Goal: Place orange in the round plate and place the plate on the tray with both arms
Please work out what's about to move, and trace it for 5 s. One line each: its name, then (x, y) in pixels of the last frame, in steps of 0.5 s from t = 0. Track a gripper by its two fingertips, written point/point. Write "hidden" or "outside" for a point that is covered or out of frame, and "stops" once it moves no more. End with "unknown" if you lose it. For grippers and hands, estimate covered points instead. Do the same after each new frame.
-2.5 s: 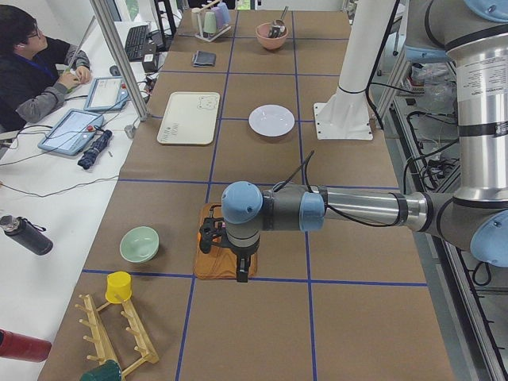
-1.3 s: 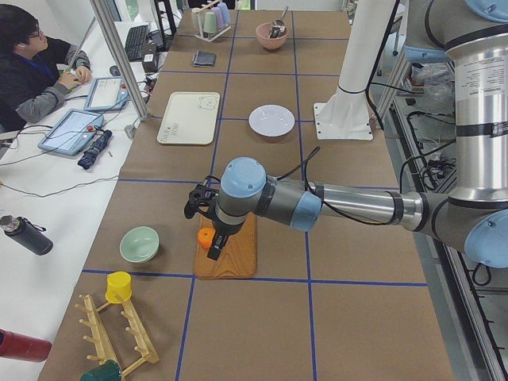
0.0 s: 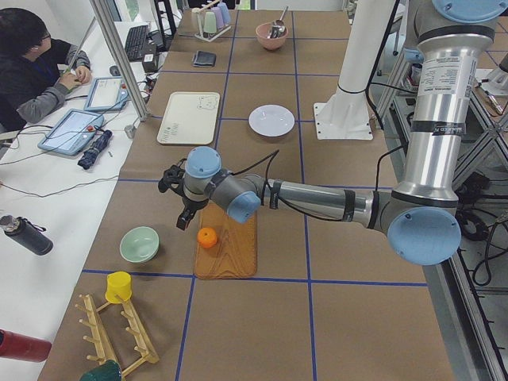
orange: (207, 237) (207, 237) (207, 237) (209, 229) (211, 221) (213, 212) (229, 162) (243, 135) (255, 128) (268, 122) (274, 118)
robot's left gripper: (185, 227)/(199, 205) (190, 238)/(202, 218) (197, 242)/(209, 222) (200, 246)/(211, 226) (203, 246)/(213, 230) (210, 218)/(218, 204) (226, 168)/(231, 155) (249, 130)/(250, 119) (265, 119)/(265, 109) (269, 122)/(269, 113) (271, 123)/(271, 111)
robot's right gripper: (238, 6)/outside (240, 16)/(239, 10) (241, 17)/(239, 11) (241, 18)/(239, 12) (242, 18)/(240, 12) (242, 18)/(241, 12) (242, 19)/(241, 13) (240, 27)/(240, 22) (239, 34)/(240, 28) stops

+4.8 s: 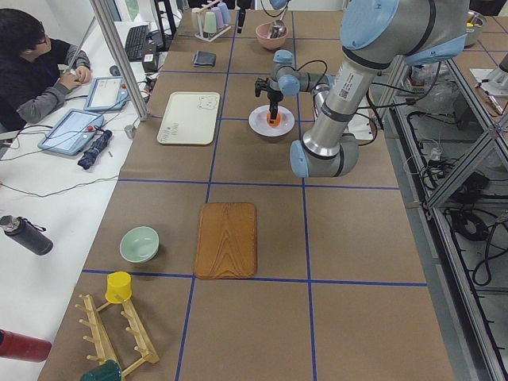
robot's left gripper: (271, 124)/(271, 112) (266, 116)/(267, 104) (236, 123)/(241, 111) (196, 165)/(209, 152) (176, 243)/(195, 221) (190, 313)/(205, 281) (215, 332)/(227, 298) (216, 325)/(226, 291) (218, 320)/(226, 286) stops
robot's right gripper: (239, 35)/(240, 28) (239, 35)/(240, 29) (238, 40)/(241, 35) (246, 51)/(251, 46) (254, 65)/(261, 61) (257, 72)/(266, 72) (259, 81)/(267, 84) (269, 95)/(275, 98) (271, 102)/(277, 104) (272, 105)/(278, 107) (274, 109)/(278, 110)

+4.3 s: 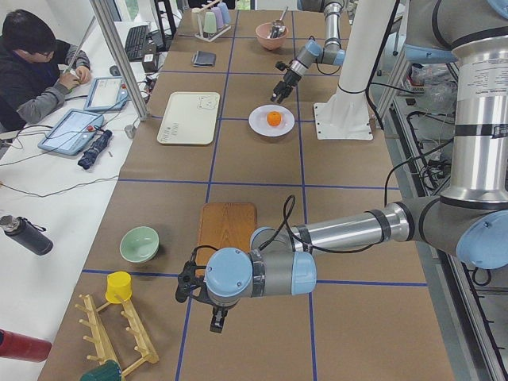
orange: (274, 118) (273, 118) (273, 118) (266, 117) (253, 114) (240, 111) (223, 106) (204, 102) (197, 106) (190, 111) (184, 114)
round white plate: (271, 121) (271, 120) (270, 120) (265, 117) (254, 112) (243, 106) (228, 100) (210, 96) (203, 102) (195, 108) (190, 113)
robot's left gripper: (218, 319)/(226, 285) (218, 318)/(226, 285) (220, 320)/(229, 286) (222, 321)/(230, 287) (221, 319)/(230, 286) (220, 317)/(229, 284) (216, 299)/(223, 267) (217, 274)/(223, 246) (225, 260)/(232, 235) stops
robot's right gripper: (272, 104)/(277, 106) (273, 108)/(278, 109) (275, 112)/(277, 112) (273, 108)/(274, 108) (267, 100)/(268, 101) (257, 93)/(257, 93) (231, 84)/(232, 84) (212, 78)/(212, 79) (202, 94)/(202, 94) (198, 96)/(200, 98) (212, 92)/(220, 88)

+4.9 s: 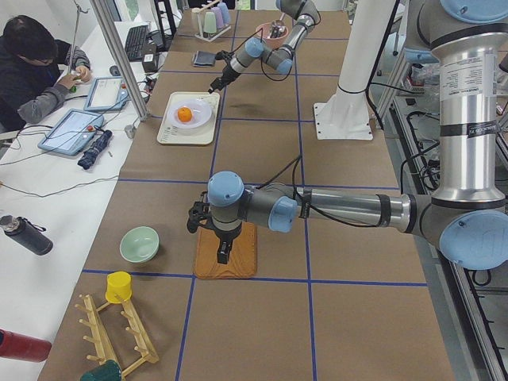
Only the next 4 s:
robot's right gripper: (209, 94)/(217, 92) (218, 67)/(222, 56) (230, 26)/(229, 16) (253, 11)/(253, 3) (262, 10)/(264, 2) stops

